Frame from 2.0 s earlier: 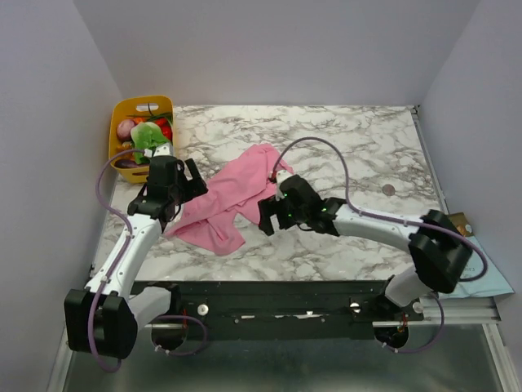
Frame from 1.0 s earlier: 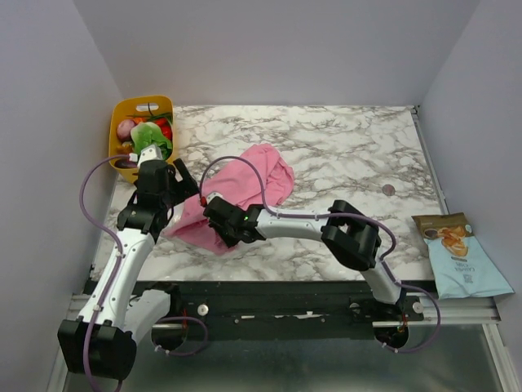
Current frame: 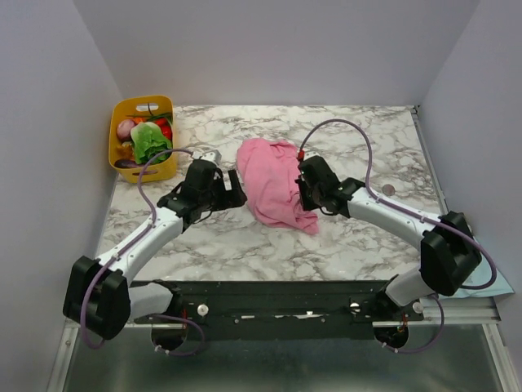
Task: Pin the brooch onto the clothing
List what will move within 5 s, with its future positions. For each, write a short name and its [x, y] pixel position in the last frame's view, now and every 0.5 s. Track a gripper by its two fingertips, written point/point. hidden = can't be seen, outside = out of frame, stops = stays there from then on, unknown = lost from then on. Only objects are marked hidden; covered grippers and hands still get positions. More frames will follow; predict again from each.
pink T-shirt: [274, 184] [274, 184] [274, 184] [274, 181] [274, 180] [274, 180] [274, 180] [277, 182] [271, 184] [281, 170] [273, 173]
robot's left gripper: [221, 201]/[245, 197] [278, 216]/[299, 217] [304, 221]/[326, 224] [303, 221]/[322, 224] [309, 231]/[324, 235] [311, 232]/[316, 233] [299, 221]/[299, 221] [242, 208]/[242, 208] [211, 195]/[211, 195] [194, 145]/[194, 145] [148, 96]/[148, 96]
robot's right gripper: [303, 201]/[303, 201] [309, 200]/[309, 200] [314, 199]/[314, 199] [316, 202]/[316, 202] [315, 201]/[315, 201] [315, 202]/[315, 202] [315, 201]/[315, 201] [316, 202]/[316, 202] [320, 188]/[320, 188] [346, 140]/[346, 140] [382, 135]/[382, 135]

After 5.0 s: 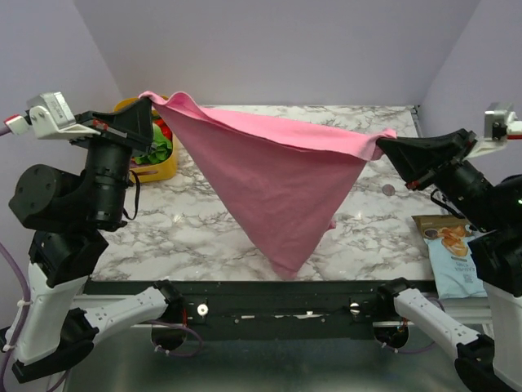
pink T-shirt: [273, 173] [290, 181] [284, 175] [278, 169] [274, 180] [269, 196] [265, 212] [258, 217] [259, 214] [259, 207] [260, 205]
robot's left gripper: [148, 96]/[148, 96] [145, 88]/[145, 88] [150, 92]/[150, 92] [132, 90]/[132, 90] [120, 100]/[120, 100] [109, 105]/[109, 105] [179, 96]/[179, 96] [186, 120]/[186, 120] [194, 119]/[194, 119] [191, 111]/[191, 111] [189, 109]/[203, 100]
robot's right gripper: [382, 135]/[382, 135] [415, 148]/[415, 148] [393, 136]/[393, 136] [395, 133]/[395, 133] [395, 153]/[395, 153] [399, 176]/[399, 176] [358, 150]/[358, 150] [332, 151]/[332, 151] [321, 137]/[321, 137] [314, 124]/[314, 124] [317, 100]/[327, 110]

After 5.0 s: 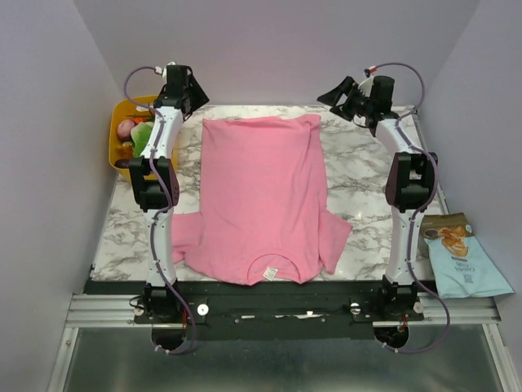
robot's left gripper: [189, 109]/[203, 100] [193, 126]/[211, 115] [193, 166]/[211, 157] [198, 209]/[200, 207] [197, 214]/[197, 214] [195, 215]/[195, 215] [194, 214]/[194, 214] [193, 214]/[193, 214] [190, 214]/[194, 212] [212, 201]/[228, 197] [246, 199]/[262, 199]
robot's right gripper: [317, 100]/[327, 110] [322, 114]/[336, 124] [314, 186]/[332, 192] [328, 226]/[328, 226] [330, 233]/[330, 233] [335, 230]/[335, 230] [351, 229]/[351, 229] [365, 234]/[365, 234] [371, 232]/[371, 232] [365, 217]/[365, 217] [331, 214]/[331, 214]

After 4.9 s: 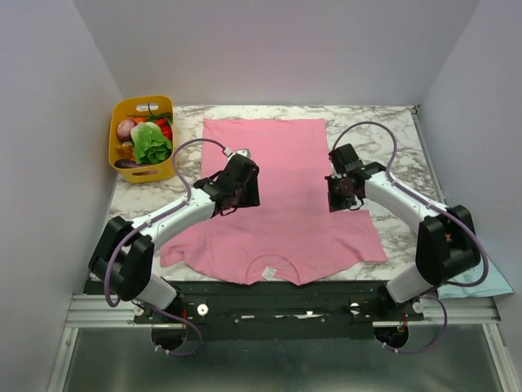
pink T-shirt: [268, 206] [268, 206] [271, 207] [272, 207] [275, 208] stops
robot's left gripper: [243, 200]/[258, 199] [248, 197]/[264, 196] [243, 196]/[260, 195] [239, 195]/[256, 194] [235, 196]/[252, 195] [234, 193]/[252, 192] [235, 187]/[255, 187] [238, 187]/[258, 187] [237, 191]/[256, 192] [233, 191]/[252, 190] [231, 193]/[250, 193]
robot's right gripper: [332, 210]/[332, 210] [333, 221]/[333, 221] [340, 221]/[340, 221] [342, 222]/[342, 222] [346, 227]/[346, 227] [335, 188]/[353, 188] [363, 168]/[385, 179] [376, 172]/[395, 188] [384, 175]/[403, 192] [386, 183]/[402, 197] [387, 185]/[401, 197]

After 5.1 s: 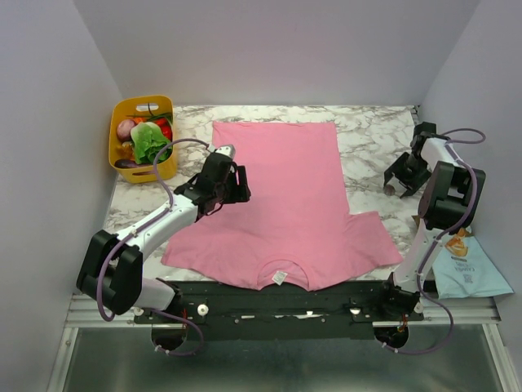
small round brooch: [388, 190] [390, 190] [391, 188] [385, 184] [372, 185] [368, 186] [366, 187] [365, 188] [365, 188] [363, 189] [361, 191]
robot's left gripper: [231, 194]/[250, 193] [229, 193]/[248, 192] [228, 192]/[247, 190] [228, 191]/[247, 190] [229, 191]/[248, 190] [244, 189]/[262, 189] [291, 170]/[309, 172] [331, 171]/[349, 174] [343, 180]/[356, 181] [347, 184]/[359, 184] [347, 190]/[359, 189]
robot's right gripper: [387, 185]/[401, 198] [387, 188]/[399, 198] [388, 184]/[397, 192] [387, 185]/[390, 187] [370, 186]/[373, 187] [364, 182]/[368, 183] [366, 177]/[370, 179] [373, 181]/[375, 182] [374, 185]/[376, 186] [370, 186]/[371, 187] [367, 187]/[368, 187]

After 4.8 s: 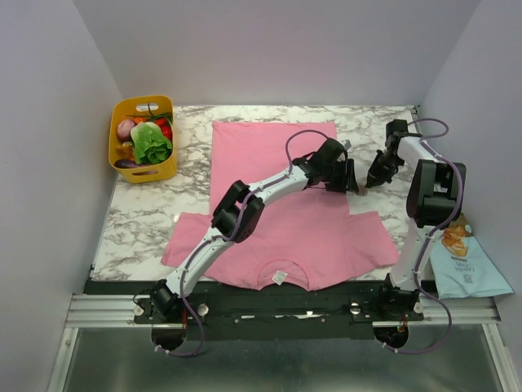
small round brooch: [361, 191] [360, 192] [360, 193] [359, 198] [359, 202] [359, 202] [359, 202] [358, 202] stops
robot's left gripper: [345, 190]/[357, 190] [349, 188]/[361, 187] [350, 191]/[359, 190] [353, 191]/[359, 190] [354, 194]/[357, 193] [347, 194]/[358, 194] [345, 198]/[355, 198] [350, 201]/[360, 201] [349, 200]/[361, 200] [345, 196]/[357, 195] [347, 198]/[356, 197]
robot's right gripper: [367, 186]/[368, 187] [368, 189]/[369, 189] [368, 191]/[369, 191] [364, 193]/[364, 193] [366, 188]/[366, 189] [369, 196]/[369, 197] [367, 206]/[367, 206] [367, 205]/[367, 205] [369, 202]/[370, 202] [368, 200]/[368, 200] [361, 199]/[361, 199]

